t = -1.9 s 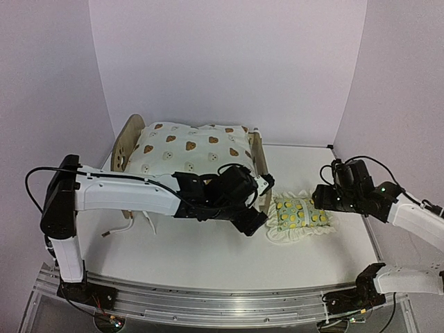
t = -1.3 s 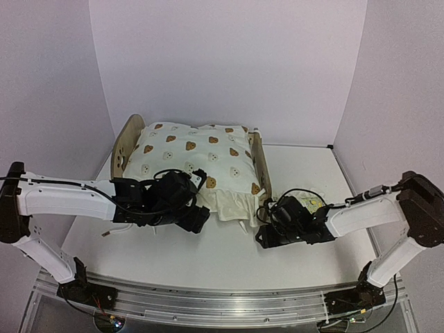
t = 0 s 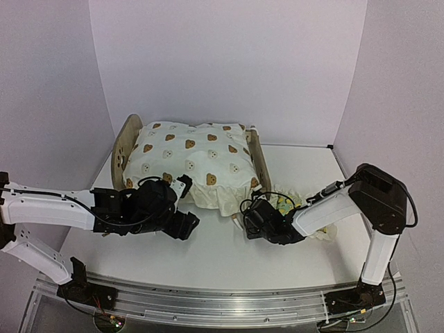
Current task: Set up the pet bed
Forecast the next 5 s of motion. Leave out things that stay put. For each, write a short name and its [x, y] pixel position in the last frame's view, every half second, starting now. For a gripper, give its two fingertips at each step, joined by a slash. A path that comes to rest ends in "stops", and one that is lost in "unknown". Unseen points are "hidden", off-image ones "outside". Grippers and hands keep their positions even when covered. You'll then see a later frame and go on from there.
robot's left gripper: [177, 212]/[198, 222] [197, 232]/[216, 243] [227, 234]/[244, 242] [234, 225]/[249, 230] [241, 226]/[241, 226] [258, 262]/[258, 262] [252, 257]/[252, 257] [272, 247]/[272, 247] [269, 253]/[269, 253] [267, 258]/[268, 258] [253, 263]/[271, 275]
robot's right gripper: [255, 222]/[255, 222] [268, 229]/[268, 229] [279, 240]/[279, 240] [282, 243]/[282, 243] [285, 243]/[285, 243] [276, 252]/[276, 252] [272, 264]/[272, 264] [273, 266]/[277, 265] [285, 250]/[295, 247] [287, 252]/[298, 250] [289, 247]/[300, 244]

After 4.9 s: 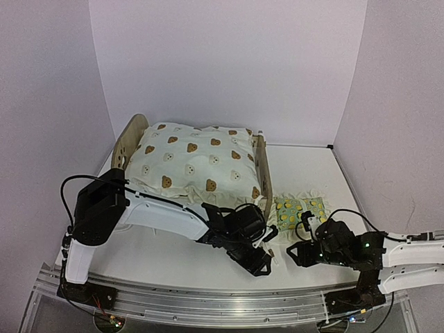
robot's left gripper: [253, 264]/[269, 274] [282, 244]/[294, 252] [270, 256]/[282, 265] [273, 260]/[284, 269] [272, 257]/[276, 260] [272, 260]/[272, 260] [276, 256]/[276, 256] [272, 249]/[278, 253] [248, 256]/[260, 265] [247, 258]/[261, 269] [250, 256]/[261, 263]
robot's right gripper: [288, 250]/[299, 248] [297, 230]/[311, 228] [306, 227]/[320, 224] [307, 227]/[321, 224] [306, 229]/[320, 226] [306, 229]/[320, 225] [305, 227]/[319, 224] [305, 227]/[319, 224] [297, 234]/[311, 231] [289, 240]/[303, 237] [290, 239]/[304, 236]

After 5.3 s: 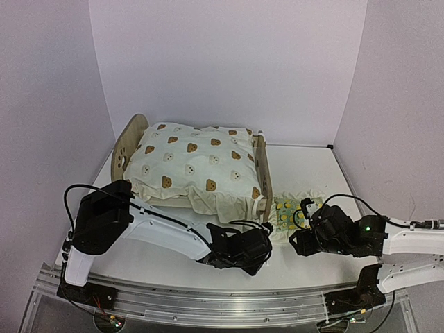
robot's left gripper: [250, 255]/[261, 262] [248, 253]/[262, 262] [247, 252]/[249, 253] [228, 251]/[230, 252] [216, 251]/[218, 253] [217, 252]/[220, 254] [220, 251]/[223, 253] [226, 250]/[236, 258] [241, 244]/[260, 263] [254, 245]/[271, 263] [257, 250]/[265, 259]
robot's right gripper: [290, 240]/[304, 236] [286, 241]/[300, 238] [276, 246]/[289, 243] [260, 235]/[267, 234] [264, 247]/[273, 246] [265, 253]/[271, 252] [266, 257]/[267, 256] [277, 253]/[277, 253] [279, 248]/[279, 248] [272, 251]/[272, 251] [270, 255]/[270, 255]

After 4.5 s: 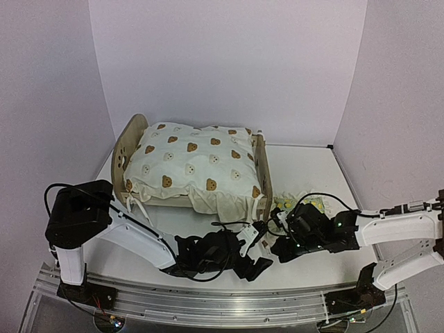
robot's left gripper: [254, 245]/[271, 263] [257, 250]/[266, 259] [259, 250]/[264, 255] [240, 241]/[254, 256] [238, 223]/[245, 229] [248, 209]/[254, 214] [240, 204]/[248, 208] [239, 205]/[247, 210] [233, 208]/[241, 213] [228, 205]/[236, 210] [226, 206]/[238, 214]
robot's right gripper: [272, 250]/[272, 250] [270, 255]/[270, 255] [270, 254]/[270, 254] [271, 245]/[271, 245] [266, 223]/[266, 223] [263, 212]/[263, 212] [260, 206]/[260, 206] [257, 211]/[257, 211] [251, 208]/[251, 208] [244, 210]/[244, 210] [244, 208]/[244, 208]

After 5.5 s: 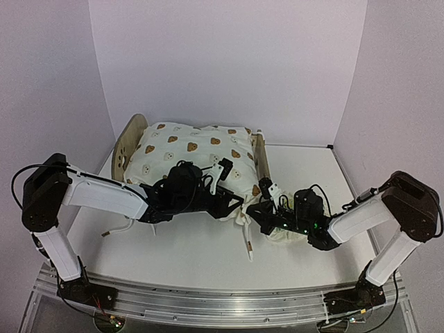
robot's left gripper: [233, 195]/[242, 201] [236, 201]/[243, 203] [240, 206]/[245, 208] [241, 205]/[246, 207] [244, 204]/[244, 204] stops
robot's right gripper: [245, 208]/[245, 208] [246, 206]/[246, 206] [246, 206]/[246, 206] [246, 206]/[246, 206] [246, 206]/[246, 206] [246, 206]/[246, 206] [246, 207]/[246, 207] [246, 207]/[246, 207] [245, 207]/[245, 207] [244, 208]/[247, 205] [246, 226]/[261, 219]

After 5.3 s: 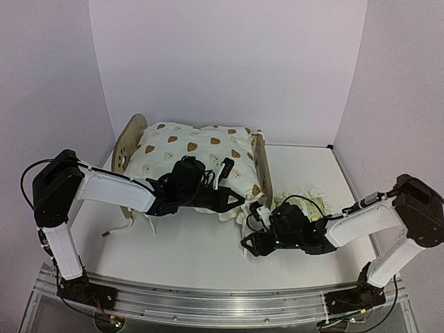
small ruffled lemon-print pillow: [300, 215] [300, 215] [300, 215] [300, 215] [300, 215] [300, 215] [300, 215] [299, 214] [298, 211] [279, 161] [266, 128]
robot's left gripper: [243, 201]/[243, 201] [243, 201]/[244, 201] [249, 183]/[249, 183] [253, 158]/[253, 158] [251, 154]/[251, 154] [245, 160]/[248, 161] [230, 208]/[243, 222] [210, 191]/[226, 207] [202, 197]/[218, 213] [173, 176]/[194, 190] [152, 166]/[175, 178]
robot's right gripper: [243, 242]/[256, 235] [247, 238]/[247, 238] [271, 237]/[271, 237] [276, 242]/[276, 242] [267, 247]/[267, 247] [279, 221]/[305, 215] [308, 215]/[333, 222] [306, 220]/[323, 237] [308, 219]/[310, 222] [300, 152]/[300, 152] [233, 104]/[233, 104]

